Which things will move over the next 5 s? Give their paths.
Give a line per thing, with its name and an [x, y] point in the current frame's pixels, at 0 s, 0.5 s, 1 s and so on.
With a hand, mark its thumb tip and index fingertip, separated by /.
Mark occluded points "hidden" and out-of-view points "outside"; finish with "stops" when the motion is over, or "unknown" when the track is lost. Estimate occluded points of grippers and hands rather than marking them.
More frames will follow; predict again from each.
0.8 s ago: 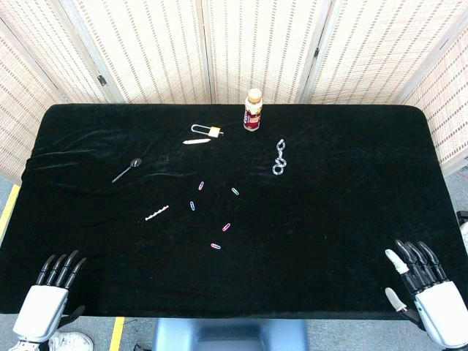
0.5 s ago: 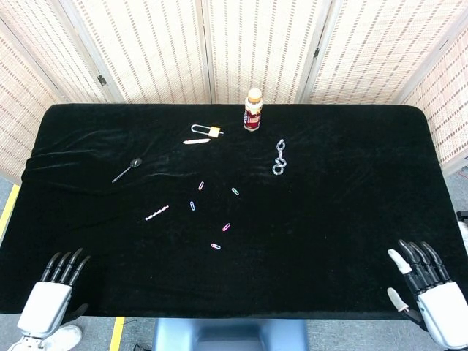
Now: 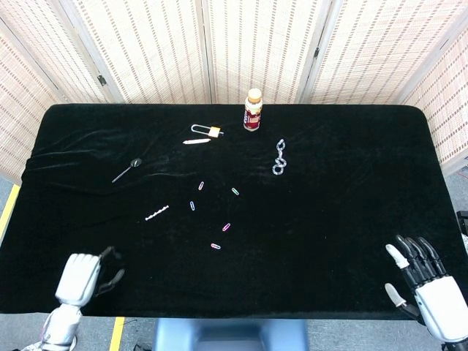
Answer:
thin silver beaded rod: [156, 213] [156, 213] [156, 213] [156, 213] [155, 214] [152, 214] [187, 219] [224, 236] [201, 224] [174, 220] [163, 219]
left robot hand: [123, 271]/[119, 255] [162, 231]/[158, 214] [169, 219]/[166, 206] [167, 214]/[165, 205] [163, 215]/[161, 208] [159, 214]/[156, 208] [195, 220]/[190, 213] [231, 236]/[227, 230] [209, 224]/[206, 218] [182, 220]/[178, 214] [169, 228]/[165, 199]
right robot hand: [387, 284]/[388, 246] [400, 274]/[407, 233] [410, 273]/[423, 230] [414, 271]/[428, 229] [414, 271]/[429, 229] [413, 271]/[426, 230] [413, 275]/[427, 233] [428, 287]/[448, 246] [429, 285]/[450, 243] stops

